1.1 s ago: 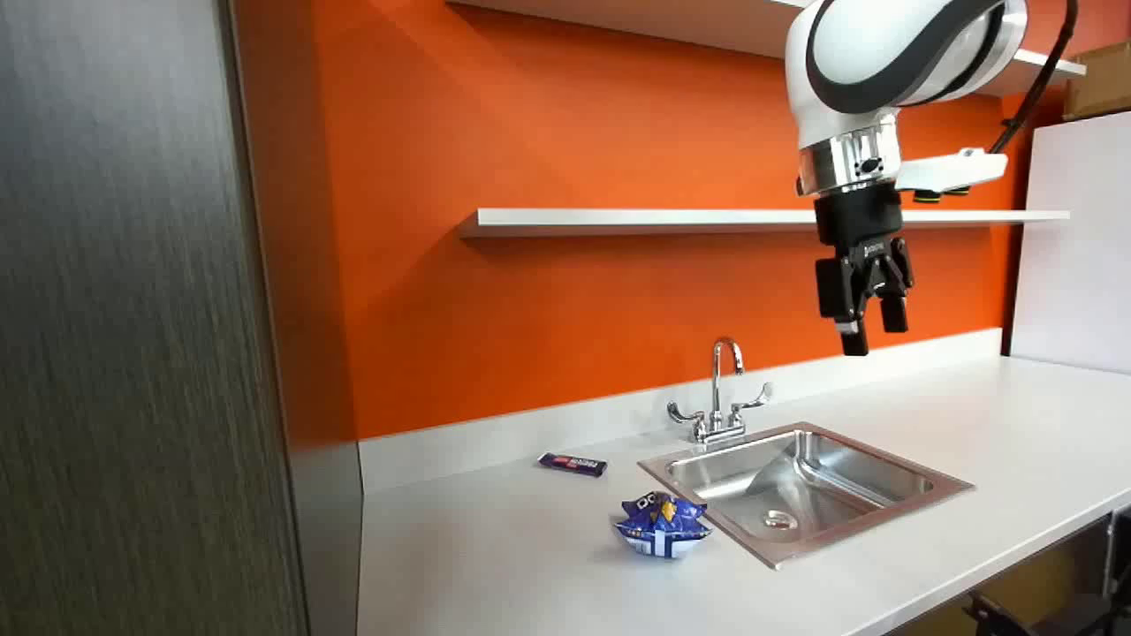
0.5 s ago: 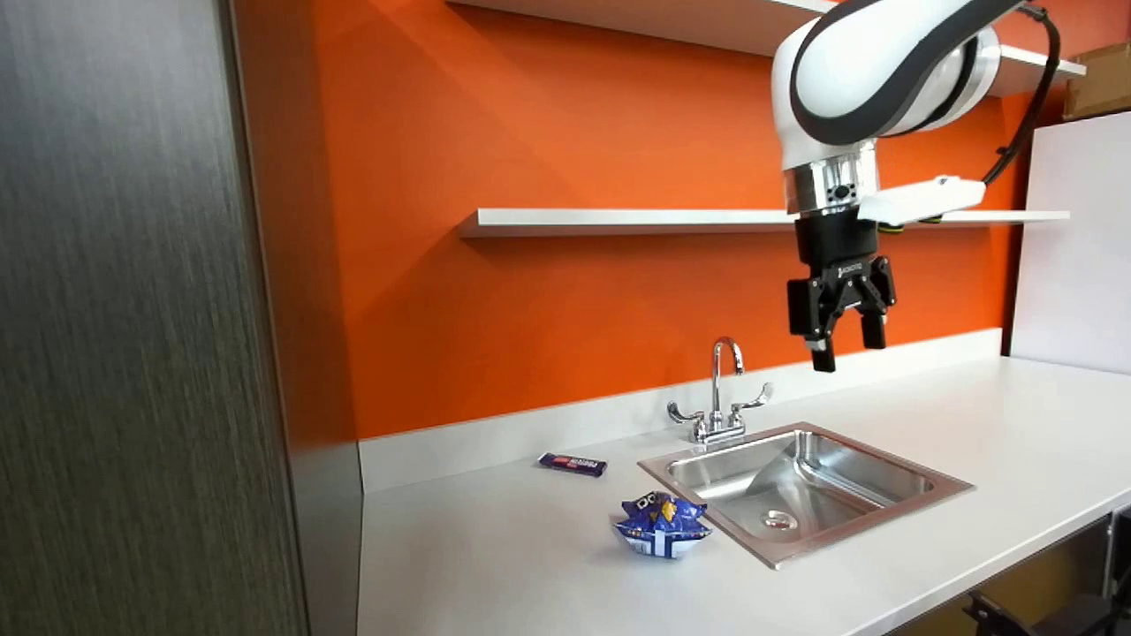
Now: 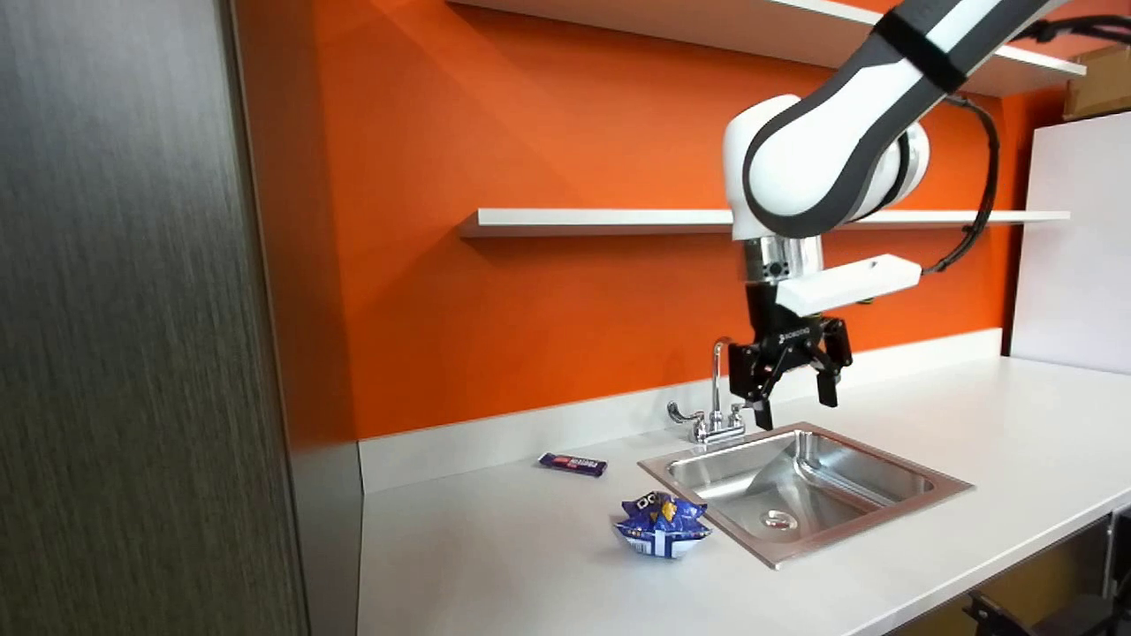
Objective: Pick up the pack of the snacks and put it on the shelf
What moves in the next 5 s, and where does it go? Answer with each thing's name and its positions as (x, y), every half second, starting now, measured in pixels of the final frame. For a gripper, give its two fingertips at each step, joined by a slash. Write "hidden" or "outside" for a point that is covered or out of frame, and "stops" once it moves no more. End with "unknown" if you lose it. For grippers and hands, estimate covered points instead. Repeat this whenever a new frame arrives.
blue snack bag: (661, 525) (661, 525) (661, 525) (661, 525) (661, 525) (661, 525) (661, 525) (666, 523) (672, 521) (669, 490) (682, 454)
gripper: (825, 402)/(770, 425) (767, 447)/(709, 466) (727, 460)/(670, 475) (709, 473)/(655, 486) (697, 484)/(644, 497) (697, 496)/(643, 507) (690, 504)/(652, 512) (675, 510)/(668, 511) (670, 507)/(669, 507) (663, 477)/(662, 478) (679, 444)/(679, 444)

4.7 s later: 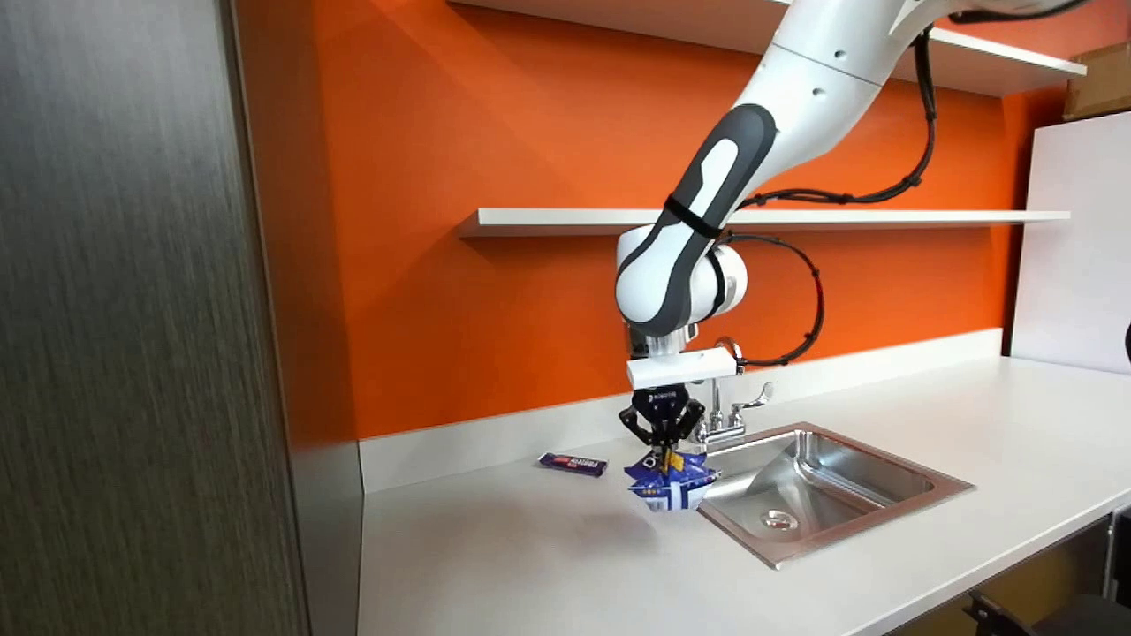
blue snack bag: (672, 479) (684, 436) (657, 330) (628, 243) (599, 174) (573, 164) (554, 169) (553, 181) (551, 193) stops
gripper: (667, 466)/(667, 466) (680, 424)/(679, 424) (652, 317)/(651, 317) (621, 216)/(621, 216) (597, 155)/(597, 155) (572, 152)/(572, 152) (550, 159)/(549, 159) (550, 181)/(549, 181) (564, 174)/(539, 178) (587, 143)/(542, 152) (638, 148)/(589, 163)

